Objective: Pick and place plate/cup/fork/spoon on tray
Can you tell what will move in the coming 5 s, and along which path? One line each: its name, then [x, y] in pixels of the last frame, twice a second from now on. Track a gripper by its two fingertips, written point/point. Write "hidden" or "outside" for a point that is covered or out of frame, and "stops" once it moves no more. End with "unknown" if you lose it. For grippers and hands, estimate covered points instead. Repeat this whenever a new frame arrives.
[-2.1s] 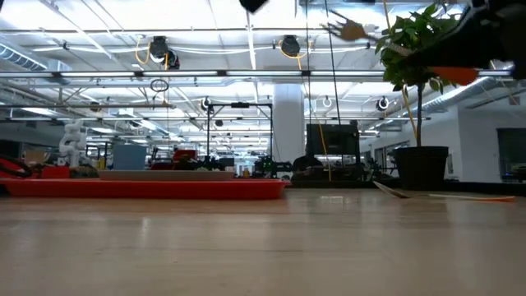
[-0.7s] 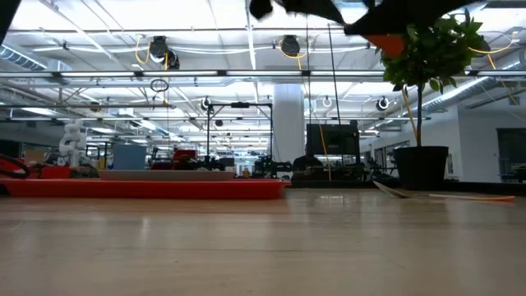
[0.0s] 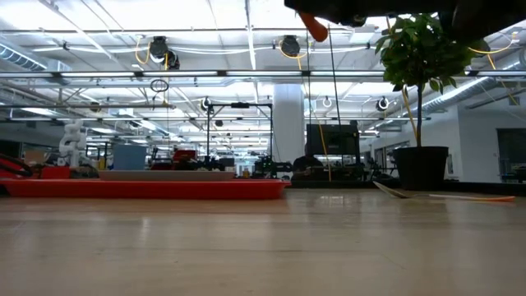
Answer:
metal fork with orange handle: [302, 10] [302, 4] [300, 4] [298, 5] [302, 7] [305, 10] [306, 15] [307, 23] [309, 23] [313, 14] [318, 11]
robot's left gripper: outside outside outside outside outside outside [271, 1]/outside [286, 2]/outside [290, 0]/outside outside outside
robot's right gripper: [285, 1]/[285, 1] outside outside [272, 1]/[272, 1] [277, 6]/[277, 6] [301, 18]/[301, 18] [301, 17]/[301, 17] [295, 27]/[295, 27] [297, 23]/[297, 23] [297, 25]/[297, 25] [293, 26]/[300, 21]

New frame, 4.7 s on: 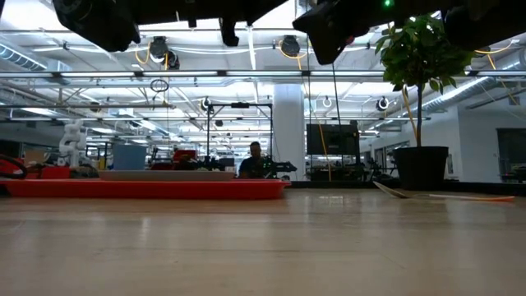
metal fork with orange handle: [316, 10] [319, 12] [316, 29] [316, 27] [316, 25] [317, 26] [318, 23] [325, 12] [324, 17] [322, 21] [311, 42]
robot's left gripper: outside outside [308, 15]/[308, 14] [304, 7]/[304, 7] [300, 6]/[300, 6] [300, 9]/[300, 8] [304, 7]/[299, 0] outside outside outside [307, 22]/[307, 21]
robot's right gripper: [295, 26]/[297, 24] [296, 25]/[308, 20] outside outside outside/[306, 22] [306, 41]/[306, 45] [306, 34]/[306, 34] [314, 18]/[314, 18] [316, 22]/[316, 22] [313, 28]/[313, 29] [305, 47]/[302, 59]

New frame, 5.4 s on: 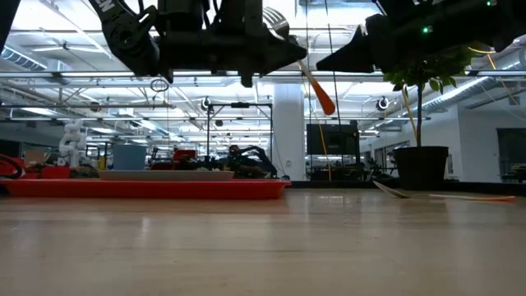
metal fork with orange handle: [299, 61] [296, 67] [288, 72] [287, 71] [292, 71] [291, 71] [296, 62] [293, 62] [297, 59] [307, 34] [312, 13]
robot's left gripper: [305, 52]/[305, 51] [293, 56]/[294, 56] [289, 62]/[290, 61] [286, 62]/[287, 61] [290, 59]/[290, 59] [290, 60]/[290, 59] [292, 50]/[292, 50] [291, 52]/[291, 52] [294, 52]/[299, 44] [308, 32]/[313, 18] outside
robot's right gripper: [315, 67]/[321, 67] [316, 92]/[322, 88] [308, 103]/[317, 97] [307, 106]/[314, 99] [306, 98]/[311, 94] [306, 97]/[309, 94] [298, 90]/[306, 83] [297, 90]/[300, 88] [299, 83]/[302, 82] [305, 55]/[306, 57] [306, 43]/[305, 46]

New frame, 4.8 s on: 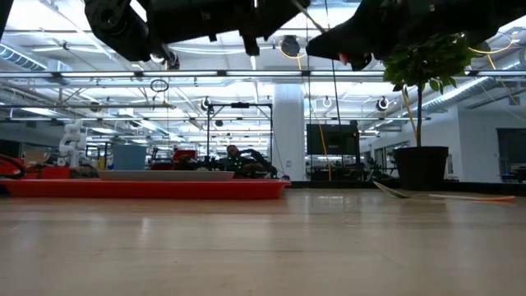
metal fork with orange handle: [311, 19] [315, 4] [321, 2] [329, 1] [329, 1] [329, 1] [328, 1] [313, 5] [288, 11] [263, 16] [252, 82]
robot's left gripper: outside outside outside outside outside outside outside outside outside outside [261, 103]/[262, 103]
robot's right gripper: [306, 45]/[305, 48] [307, 20]/[306, 24] [305, 7]/[304, 11] outside/[313, 0] outside/[311, 4] [312, 1]/[311, 6] [312, 2]/[310, 7] [312, 1]/[310, 7] [322, 62]/[318, 71] [342, 115]/[333, 112] [355, 121]/[346, 118]

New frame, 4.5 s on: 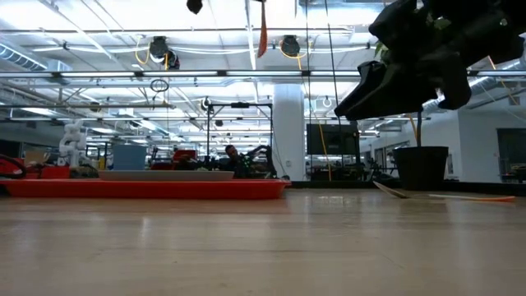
metal fork with orange handle: [263, 16] [252, 82] [241, 147] [243, 176] [238, 178] [247, 184] stops
metal spoon with orange handle: [442, 195] [442, 195] [442, 195] [442, 195] [442, 195] [442, 195] [442, 195] [442, 195] [437, 191] [408, 175] [357, 128]
robot's left gripper: outside [261, 103]/[262, 103] [245, 150]/[247, 150] [246, 168]/[247, 168] [241, 172]/[244, 172] [245, 172]/[252, 171] [276, 110]/[281, 108] [234, 100]/[238, 100] [216, 113]/[220, 112] [220, 109]/[224, 108] [224, 103]/[228, 102]
robot's right gripper: [342, 115]/[333, 112] [355, 121]/[346, 118] [359, 120]/[347, 116] [357, 120]/[346, 115] [358, 121]/[346, 116] [357, 120]/[345, 115] [364, 136]/[353, 130] [416, 182]/[407, 173] [422, 191]/[415, 185] [406, 194]/[406, 194] [333, 110]/[333, 110]

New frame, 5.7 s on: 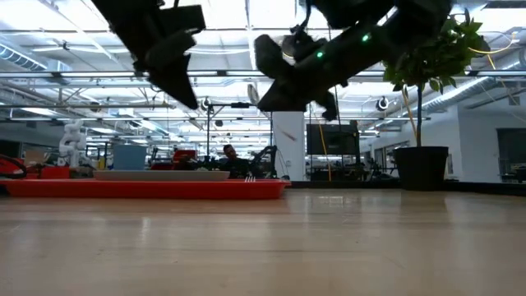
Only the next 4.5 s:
metal spoon with orange handle: [268, 114] [255, 125] [251, 156] [261, 169] [268, 180] [269, 182] stops
robot's left gripper: [195, 107]/[197, 108] [181, 108]/[182, 110] [184, 102]/[186, 105] [197, 97]/[199, 100] [197, 97]/[199, 99] [199, 96]/[201, 98] [196, 77]/[198, 78] [177, 70]/[178, 72] [168, 79]/[169, 80] [166, 97]/[166, 97]
robot's right gripper: [260, 105]/[260, 105] [254, 114]/[254, 114] [248, 142]/[248, 142] [263, 166]/[263, 166] [268, 176]/[268, 176] [266, 173]/[272, 175] [250, 134]/[255, 134] [283, 62]/[284, 63] [351, 72]/[350, 73] [383, 74]/[383, 74]

